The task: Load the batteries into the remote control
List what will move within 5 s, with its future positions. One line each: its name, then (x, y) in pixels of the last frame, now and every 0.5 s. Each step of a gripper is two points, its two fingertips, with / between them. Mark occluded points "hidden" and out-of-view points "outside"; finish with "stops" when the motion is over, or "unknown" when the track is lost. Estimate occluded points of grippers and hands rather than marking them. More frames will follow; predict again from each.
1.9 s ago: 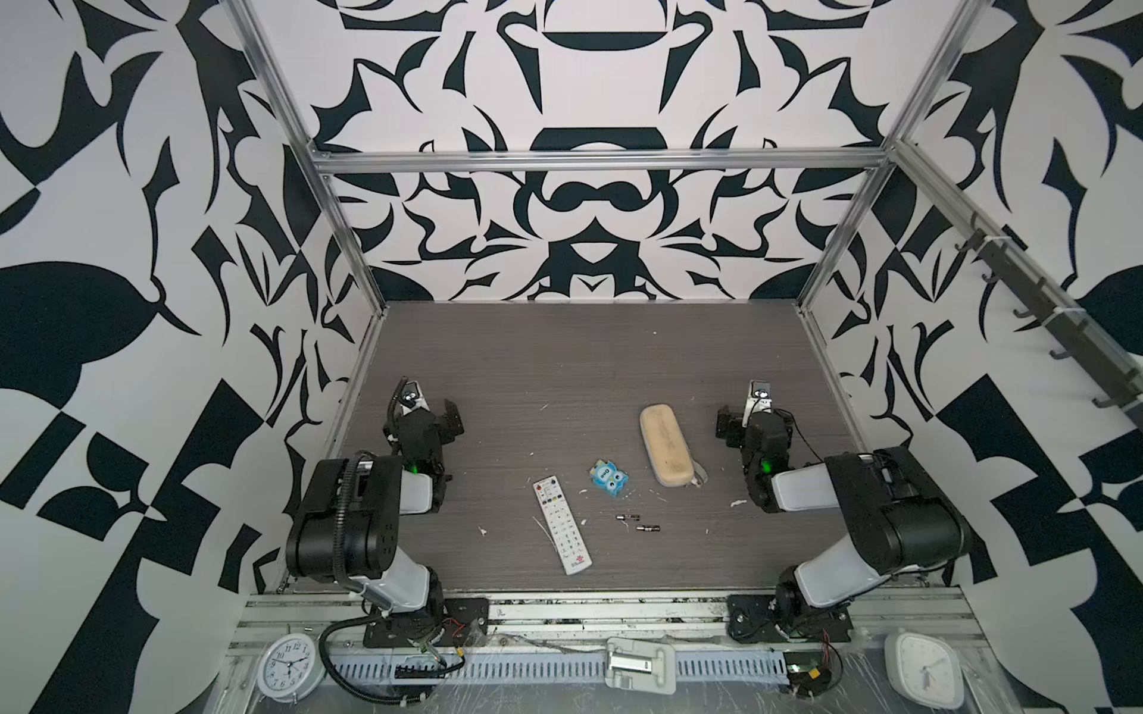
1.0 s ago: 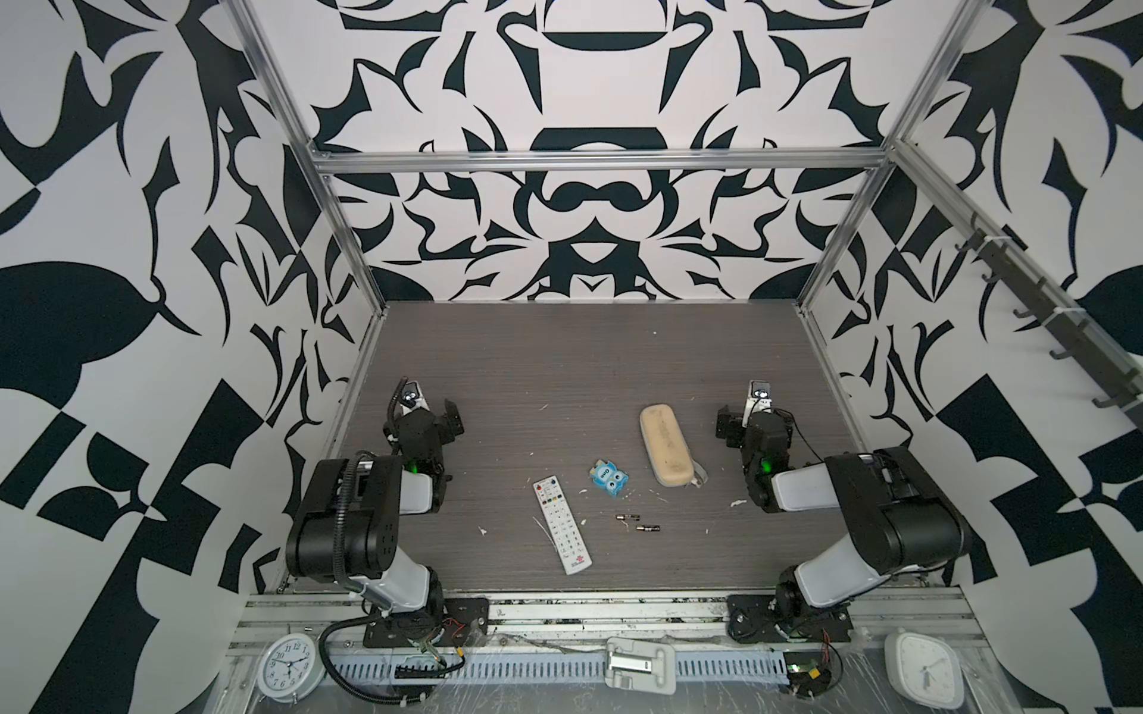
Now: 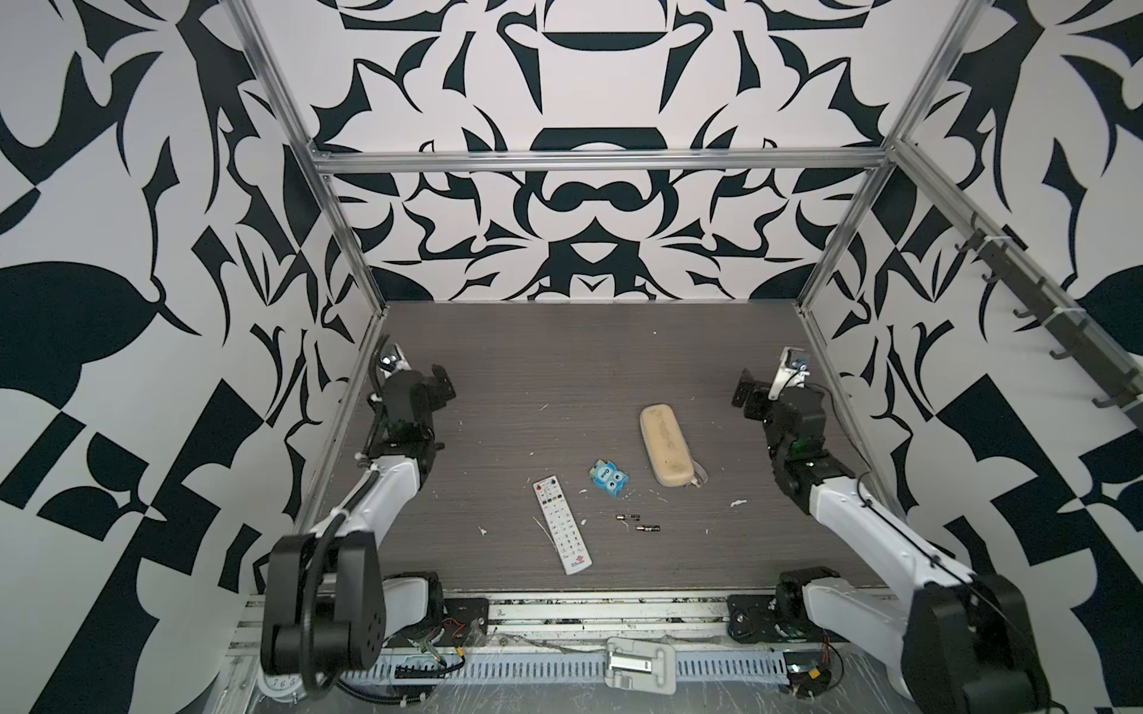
white remote control: (561, 525) (561, 525) (561, 525) (561, 525) (558, 522) (547, 474) (555, 447) (575, 446) stops
robot's left gripper: (389, 385)/(434, 367) (496, 452)/(540, 436) (524, 509)/(570, 493) (532, 507)/(569, 492) (537, 504)/(558, 494) (528, 445)/(550, 438) (554, 410)/(573, 413) (572, 407)/(589, 412) stops
robot's right gripper: (744, 372)/(795, 381) (681, 436)/(725, 431) (672, 470)/(714, 462) (670, 474)/(710, 465) (671, 472)/(712, 463) (647, 464)/(668, 445) (605, 472)/(601, 442) (568, 490)/(555, 460) (569, 488)/(555, 462) (573, 492)/(561, 466) (567, 494)/(558, 476)

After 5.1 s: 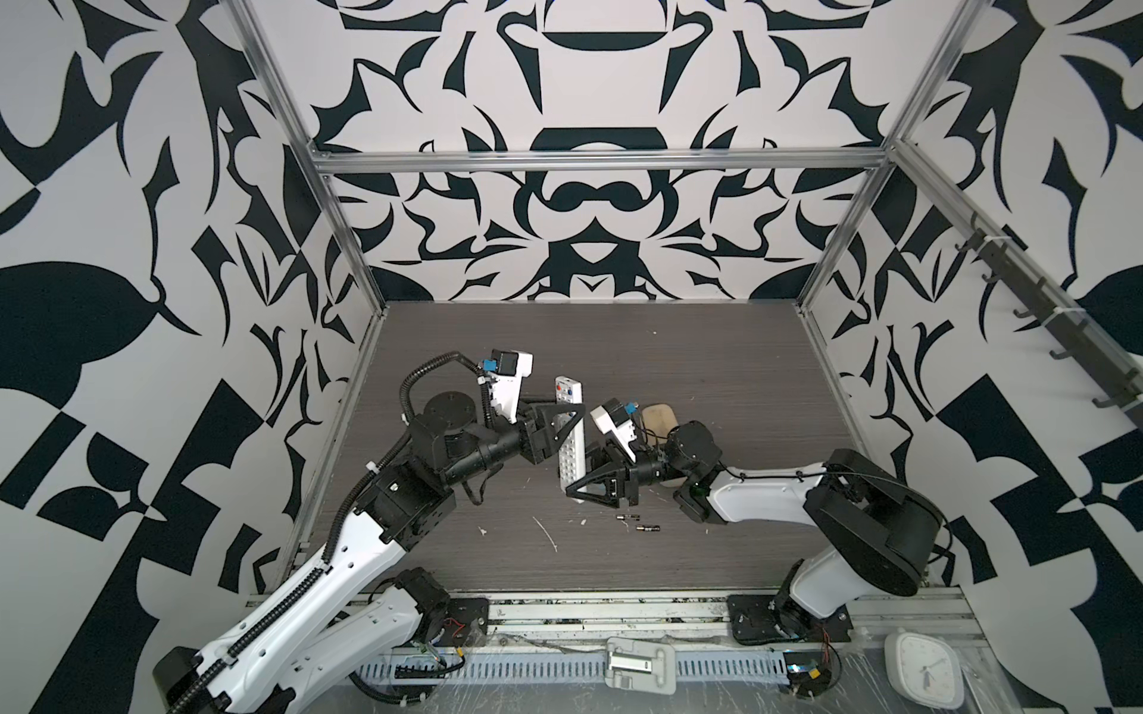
white remote control: (570, 439) (579, 428) (610, 406) (590, 417) (578, 416) (561, 423) (538, 425) (523, 418) stops
robot's left gripper: (566, 401)/(583, 409) (542, 394)/(580, 404) (506, 391)/(550, 388) (535, 384)/(573, 377) (546, 387)/(567, 381) (553, 389)/(559, 388) (526, 392)/(534, 392) (515, 387)/(524, 388) stops
robot's right gripper: (567, 493)/(558, 476) (571, 477)/(568, 459) (608, 432)/(626, 415) (589, 442)/(608, 423) (577, 449)/(595, 430) (567, 459)/(586, 439) (558, 448)/(593, 429) (541, 432)/(563, 445) (533, 423)/(552, 437) (530, 425)/(549, 440) (529, 432)/(547, 445)

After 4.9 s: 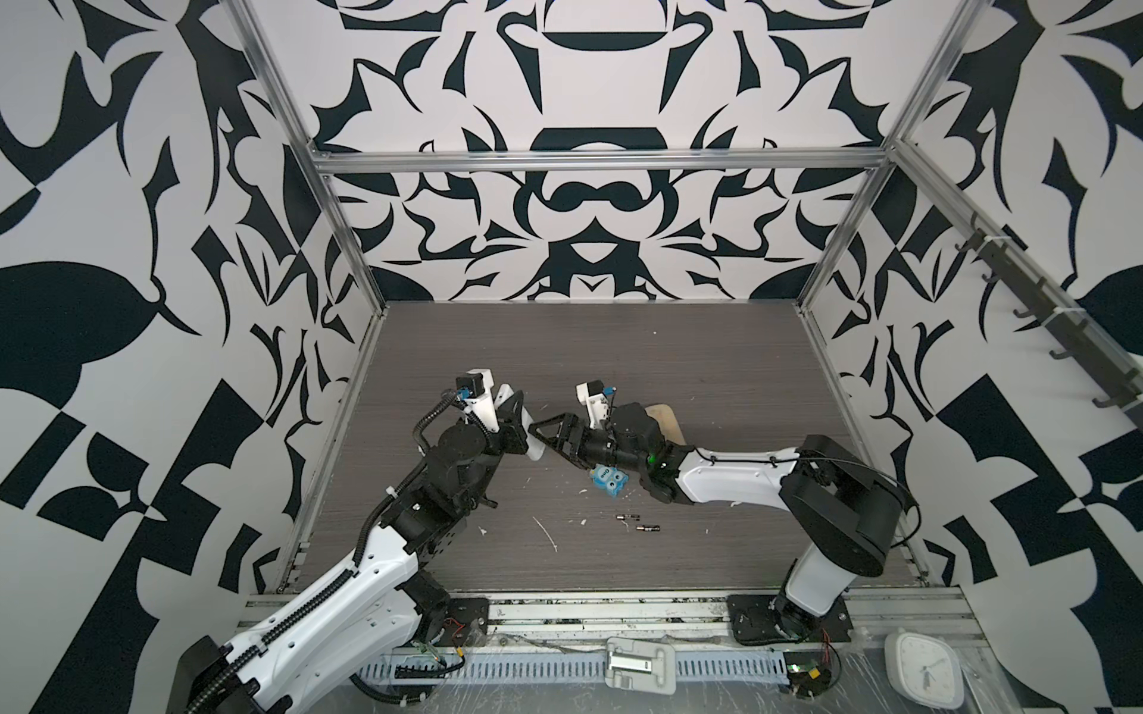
white remote control: (521, 423) (518, 428) (518, 434) (519, 439) (518, 442) (513, 439) (503, 448) (500, 459) stops
white battery cover: (534, 446) (532, 452) (532, 457) (532, 462) (539, 464) (561, 474) (574, 481) stops
robot's left gripper: (514, 393)/(522, 394) (513, 399)/(521, 400) (514, 403)/(522, 404) (514, 409)/(522, 409) (510, 415)/(519, 416) (510, 408)/(519, 409) (493, 417)/(501, 417) (485, 427)/(494, 427) (496, 430)/(504, 430) stops
robot's right gripper: (529, 430)/(547, 443) (529, 436)/(544, 446) (531, 440)/(548, 446) (532, 445)/(552, 448) (540, 448)/(562, 449) (551, 454)/(575, 454) (561, 466)/(585, 449) (597, 496)/(622, 478) (624, 526)/(645, 502) (620, 529)/(630, 504) (617, 525)/(624, 504)

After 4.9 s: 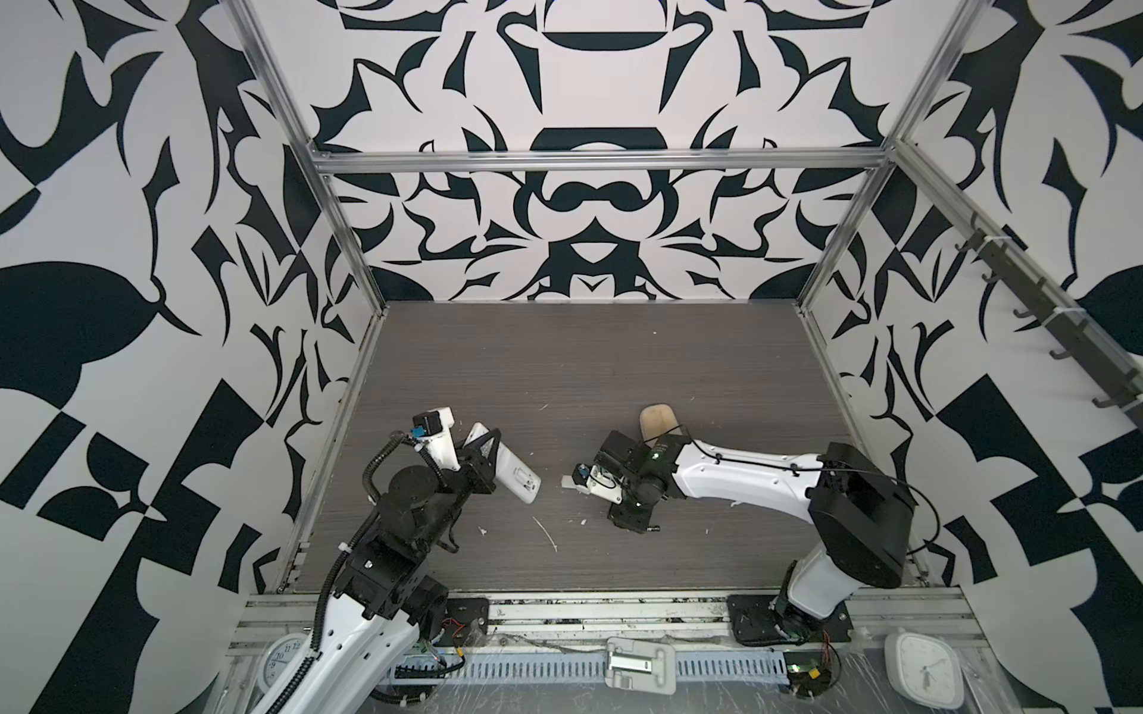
white remote control: (504, 462) (505, 462) (505, 462) (507, 461) (516, 453) (528, 444) (539, 436) stops
robot's left gripper: (492, 433)/(499, 432) (493, 431)/(500, 431) (493, 430)/(499, 430) (494, 431)/(501, 431) (504, 413)/(510, 413) (530, 403)/(533, 404) stops
robot's right gripper: (618, 525)/(625, 504) (620, 527)/(625, 510) (620, 521)/(622, 512) (620, 511)/(621, 507) (629, 437)/(633, 433) (576, 443)/(579, 438) (554, 455)/(557, 451) stops

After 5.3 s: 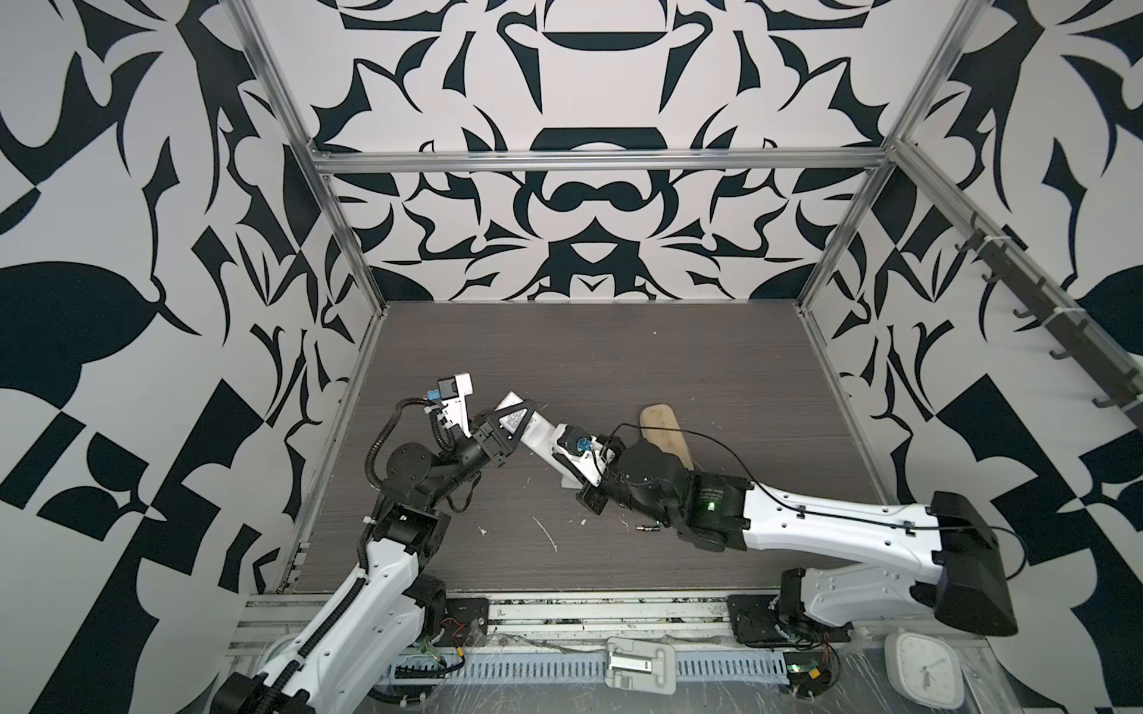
white remote control: (539, 436) (539, 436) (539, 435) (542, 439) (550, 452) stops
robot's left gripper: (531, 403)/(534, 404) (531, 402)/(534, 403) (530, 401)/(533, 402) (532, 404)/(535, 406) (543, 413)/(544, 417) stops
robot's right gripper: (554, 457)/(557, 452) (553, 457)/(559, 448) (549, 465)/(558, 451) (565, 482)/(586, 444) (594, 460)/(612, 413) (573, 498)/(581, 447) (556, 486)/(567, 439) (554, 480)/(560, 452) (554, 478)/(556, 464) (555, 484)/(561, 453) (577, 477)/(583, 448)

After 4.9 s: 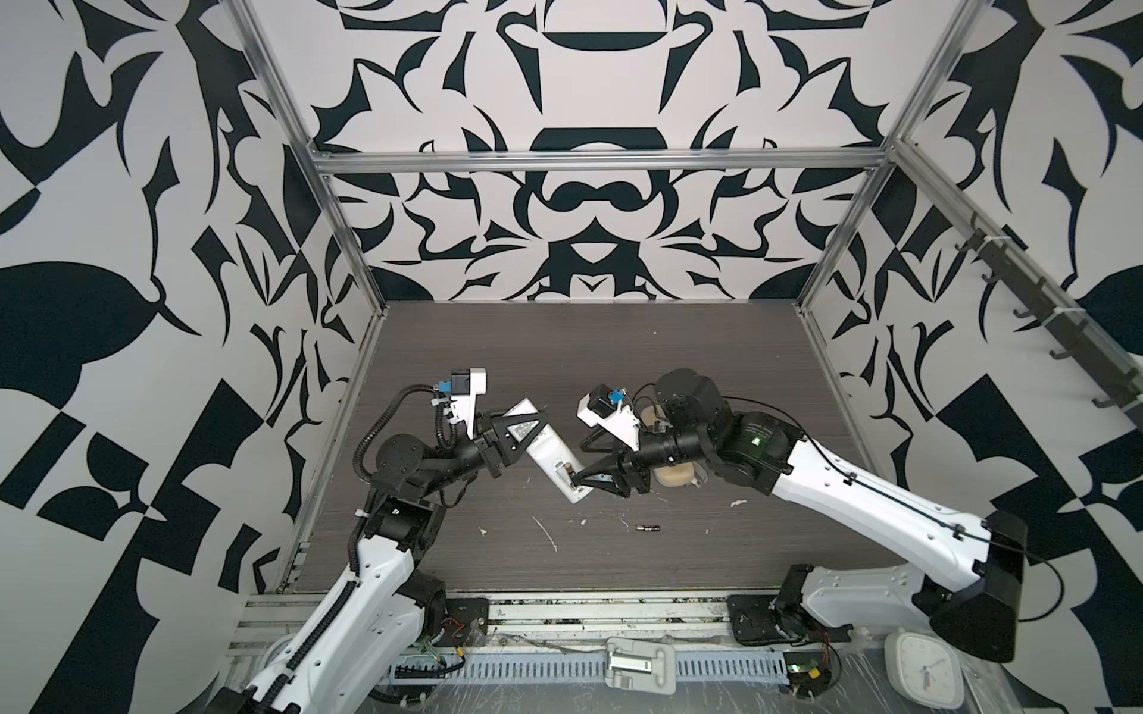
robot's right gripper: (575, 478)/(581, 447) (578, 472)/(584, 449) (574, 471)/(580, 449) (572, 471)/(579, 448) (577, 472)/(590, 434) (561, 484)/(572, 442) (553, 474)/(564, 436) (553, 468)/(561, 437) (555, 472)/(561, 444) (555, 470)/(557, 452) (556, 472)/(556, 462)

